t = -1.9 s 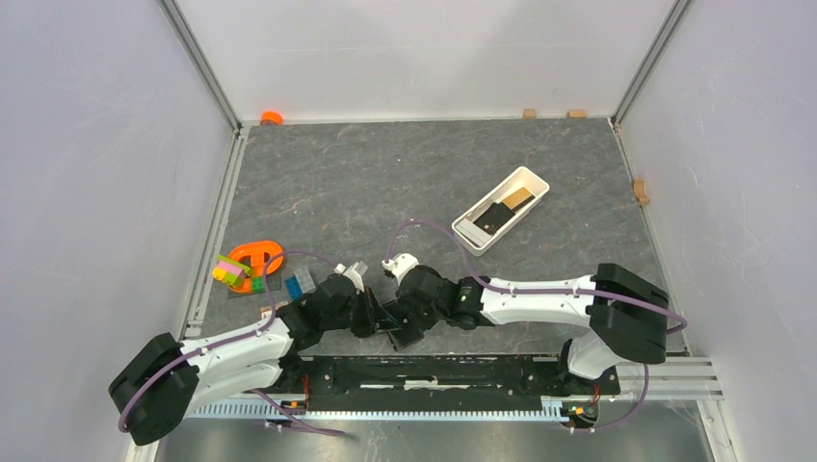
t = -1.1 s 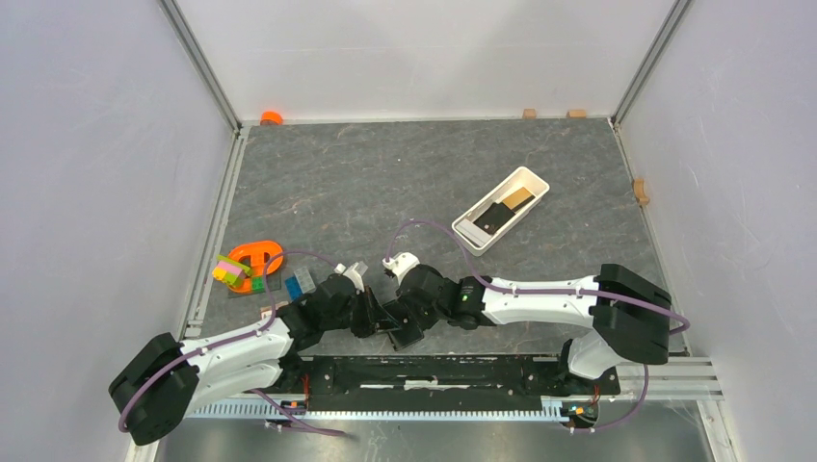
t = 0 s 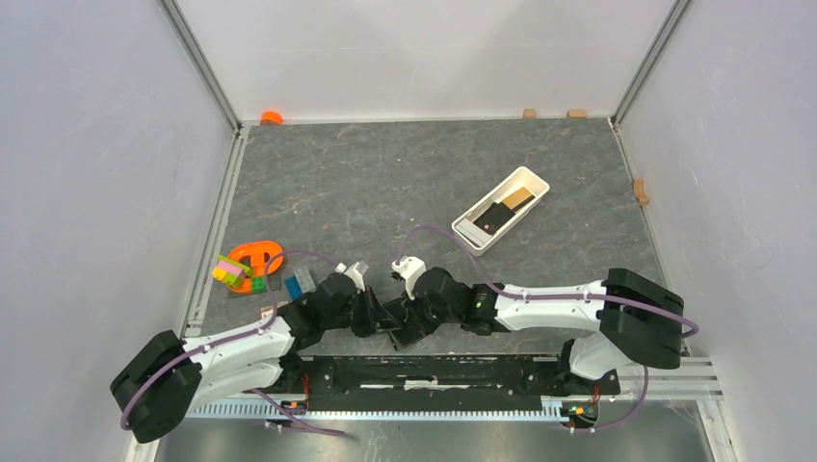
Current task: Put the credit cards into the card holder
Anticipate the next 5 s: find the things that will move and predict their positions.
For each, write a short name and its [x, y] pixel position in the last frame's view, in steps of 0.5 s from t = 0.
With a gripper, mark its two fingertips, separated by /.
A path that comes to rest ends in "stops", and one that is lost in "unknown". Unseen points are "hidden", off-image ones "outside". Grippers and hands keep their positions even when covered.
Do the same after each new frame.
robot's right gripper: [408, 319]/[408, 319] [405, 318]/[405, 318] [411, 312]/[419, 303] [403, 324]/[422, 296] [415, 320]/[425, 311] [420, 316]/[428, 310] [423, 312]/[423, 311] [421, 312]/[424, 310] [423, 312]/[424, 311] [421, 315]/[421, 315] [417, 318]/[417, 318]

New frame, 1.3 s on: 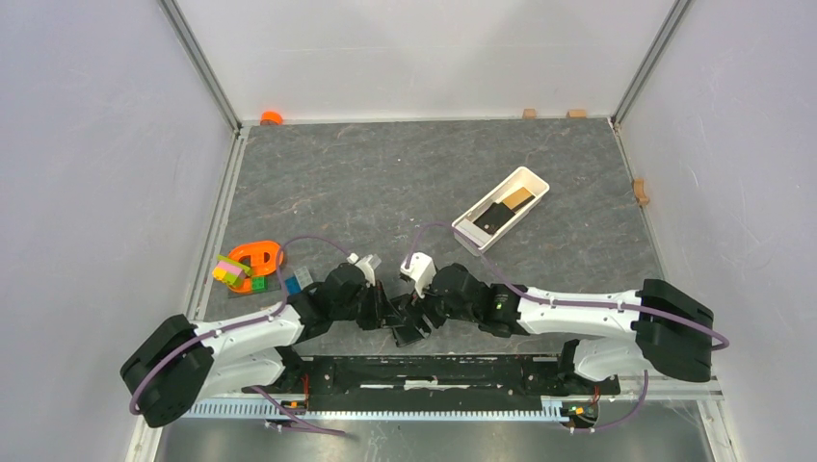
robot's right gripper: [405, 319]/[421, 295] [412, 321]/[426, 306] [420, 317]/[427, 310] [420, 312]/[423, 309] [421, 312]/[424, 310] [423, 311]/[424, 310] [422, 312]/[422, 312] [419, 319]/[419, 319] stops

